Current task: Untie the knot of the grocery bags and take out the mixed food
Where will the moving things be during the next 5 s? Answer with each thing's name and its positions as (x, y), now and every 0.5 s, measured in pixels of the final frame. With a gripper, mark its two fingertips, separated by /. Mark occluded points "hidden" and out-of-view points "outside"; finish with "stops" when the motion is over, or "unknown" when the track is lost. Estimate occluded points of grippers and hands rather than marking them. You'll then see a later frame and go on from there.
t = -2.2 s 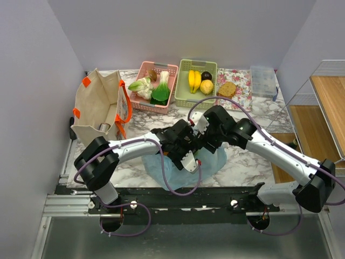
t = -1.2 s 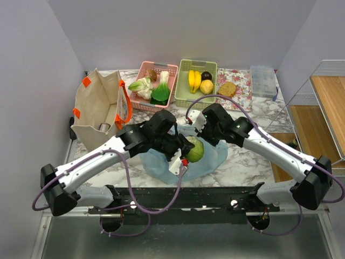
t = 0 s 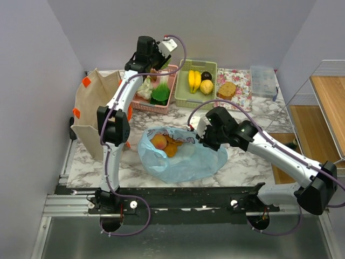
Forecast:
light blue plastic bag: (182, 154) (182, 153) (179, 151) (178, 148) (177, 148) (175, 149) (173, 149) (173, 149) stops
round green cabbage: (162, 62) (157, 72) (156, 73) (156, 73) (156, 73) (156, 73) (156, 73) (156, 73) hidden hidden (156, 73)
peach: (158, 142) (158, 141) (159, 141) hidden hidden hidden hidden (169, 138) (170, 91) (188, 71) (189, 81)
robot's left gripper: (158, 55)/(163, 61) (153, 56)/(164, 70) (152, 53)/(162, 70) (171, 145)/(169, 154) (160, 147)/(159, 152) (166, 132)/(164, 146) (161, 138)/(158, 153) (168, 134)/(165, 149) (174, 97)/(177, 115) (193, 55)/(199, 68) (189, 73)/(195, 83)
robot's right gripper: (203, 145)/(204, 144) (202, 144)/(202, 143) (198, 143)/(198, 143) (190, 139)/(190, 139) (190, 140)/(190, 140) (191, 139)/(191, 139) (192, 138)/(192, 137) (192, 139)/(192, 139) (193, 141)/(193, 141) (196, 142)/(196, 142) (197, 142)/(197, 142)

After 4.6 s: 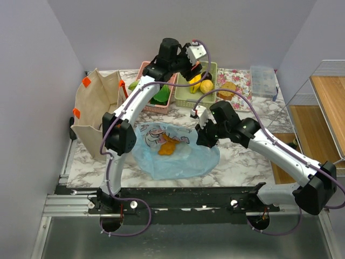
peach: (193, 69) (188, 84) (186, 87) (185, 90) stops
knobbly orange ginger root: (168, 145) (168, 145) (169, 145) (169, 144) (170, 144) (170, 144) (170, 144) (174, 143) (174, 135) (171, 96) (166, 73)
robot's left gripper: (193, 59)/(199, 71) (189, 72)/(195, 84) (178, 63)/(190, 78) (164, 113)/(168, 128) (167, 141)/(173, 156) (169, 137)/(179, 150) (166, 139)/(179, 150) (170, 149)/(174, 152) (176, 147)/(180, 153) (182, 137)/(184, 146) (160, 67)/(167, 72)
robot's right gripper: (197, 143)/(197, 142) (197, 142)/(197, 142) (197, 142)/(197, 141) (193, 141)/(194, 141) (190, 143)/(190, 143) (191, 140)/(191, 139) (192, 137)/(192, 136) (193, 137)/(193, 137) (193, 137)/(194, 137) (197, 141)/(197, 141) (198, 144)/(198, 144)

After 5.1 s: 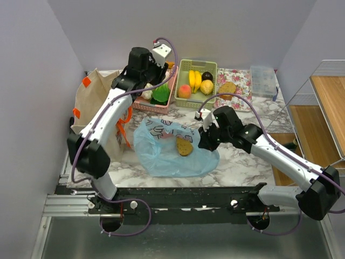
light blue plastic bag: (176, 148) (176, 147) (174, 148) (173, 149) (174, 151) (177, 155) (177, 155) (178, 153) (178, 149) (179, 144) (179, 142)
knobbly orange ginger root: (165, 72) (153, 88) (154, 92) stops
slice of brown bread: (184, 146) (184, 146) (184, 146) (184, 146) hidden hidden hidden hidden (176, 141) (178, 141) (176, 104)
robot's left gripper: (157, 71)/(163, 76) (149, 82)/(159, 88) (146, 81)/(160, 90) (149, 106)/(161, 114) (147, 108)/(159, 117) (146, 116)/(159, 125) (146, 118)/(159, 126) (146, 119)/(159, 127) (146, 119)/(158, 127) (145, 118)/(158, 124) (145, 116)/(157, 122)
robot's right gripper: (199, 145)/(199, 145) (198, 144)/(198, 143) (193, 138)/(199, 131) (188, 140)/(192, 118) (178, 155)/(177, 152) (182, 155)/(182, 150) (182, 152)/(183, 147) (183, 153)/(184, 148) (178, 147)/(178, 147) (178, 145)/(178, 144) (177, 121)/(177, 121)

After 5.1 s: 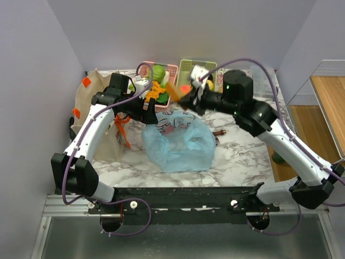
light blue plastic bag: (178, 141) (178, 141) (178, 141) (178, 141) (178, 141) (178, 141) (178, 141) (179, 142) (184, 142) (191, 142) (194, 142)
beige tote bag with orange handles: (101, 114) (101, 114) (101, 114) (101, 114) (101, 114) (101, 114) (105, 121) (109, 132) (117, 137) (129, 141) (130, 142)
slice of brown bread: (176, 94) (229, 71) (229, 86) (228, 89) stops
blue and silver drink can: hidden hidden hidden hidden (103, 130) (103, 130) hidden hidden hidden hidden (127, 155)
robot's left gripper: (145, 116)/(157, 122) (145, 116)/(157, 122) (145, 116)/(157, 122) (144, 117)/(157, 124) (140, 112)/(153, 121) (106, 104)/(125, 111) (104, 136)/(105, 136) (109, 152)/(110, 153) (140, 160)/(140, 161) (150, 155)/(144, 170) (116, 102)/(133, 122)
robot's right gripper: (179, 100)/(179, 100) (225, 72)/(226, 72) (225, 87)/(225, 87) (220, 90)/(229, 87) (218, 92)/(233, 86) (203, 101)/(213, 91) (191, 109)/(199, 98) (184, 102)/(193, 91) (171, 94)/(180, 84) (152, 110)/(160, 94) (140, 113)/(147, 99)

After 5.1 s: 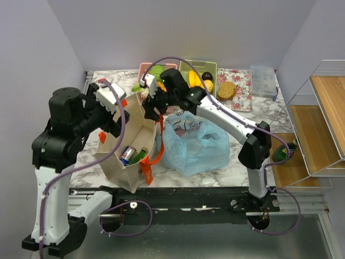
light blue plastic bag: (194, 142) (199, 146) (203, 149) (204, 149) (206, 148) (206, 148) (205, 148) (206, 148) (207, 148) (202, 146) (199, 144)
beige tote bag with orange handles: (129, 142) (140, 145) (148, 147) (150, 150) (151, 152) (150, 149) (148, 147) (148, 144) (146, 142) (138, 136) (132, 130)
blue and silver drink can: (127, 155) (130, 154) (131, 152) (133, 153) (134, 153) hidden hidden hidden (136, 143) (132, 134) (140, 130)
green glass bottle: (136, 160) (139, 160) (142, 160) (143, 161) (143, 163) (143, 162) (143, 162) (143, 161) (140, 159) (134, 152) (129, 146)
robot's left gripper: (110, 100)/(129, 117) (115, 127)/(116, 127) (126, 130)/(126, 131) (130, 128)/(131, 129) (132, 128)/(133, 128) (133, 128)/(134, 128) (133, 128)/(133, 129) (128, 119)/(128, 119) (119, 110)/(120, 111) (111, 101)/(113, 102) (101, 72)/(123, 85)
robot's right gripper: (144, 117)/(150, 105) (155, 123)/(159, 113) (161, 130)/(165, 112) (152, 150)/(151, 142) (152, 162)/(147, 150) (141, 159)/(136, 146) (138, 154)/(132, 141) (140, 152)/(136, 143) (141, 147)/(138, 136) (139, 134)/(138, 122) (151, 131)/(149, 118)

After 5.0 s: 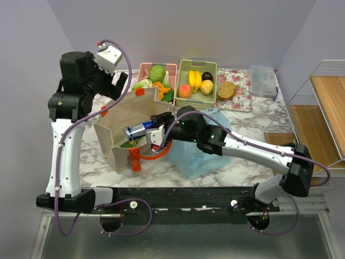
blue and silver drink can: (140, 129) (162, 124) (180, 130) (199, 126) (202, 123) (197, 122) (194, 123) hidden hidden (250, 119) (261, 127)
robot's left gripper: (101, 72)/(123, 85) (147, 99)/(155, 125) (176, 116)/(172, 139) (161, 94)/(171, 117) (183, 109)/(186, 122) (187, 119)/(189, 123) (188, 121)/(189, 124) (188, 119)/(191, 122) (172, 106)/(180, 111) (169, 103)/(178, 109) (169, 101)/(178, 107)
robot's right gripper: (151, 131)/(150, 118) (173, 126)/(175, 111) (192, 137)/(195, 121) (205, 134)/(210, 119) (205, 132)/(210, 117) (202, 131)/(207, 116) (193, 132)/(200, 111) (185, 127)/(189, 112) (205, 129)/(209, 115) (237, 127)/(241, 116) (259, 137)/(261, 127)

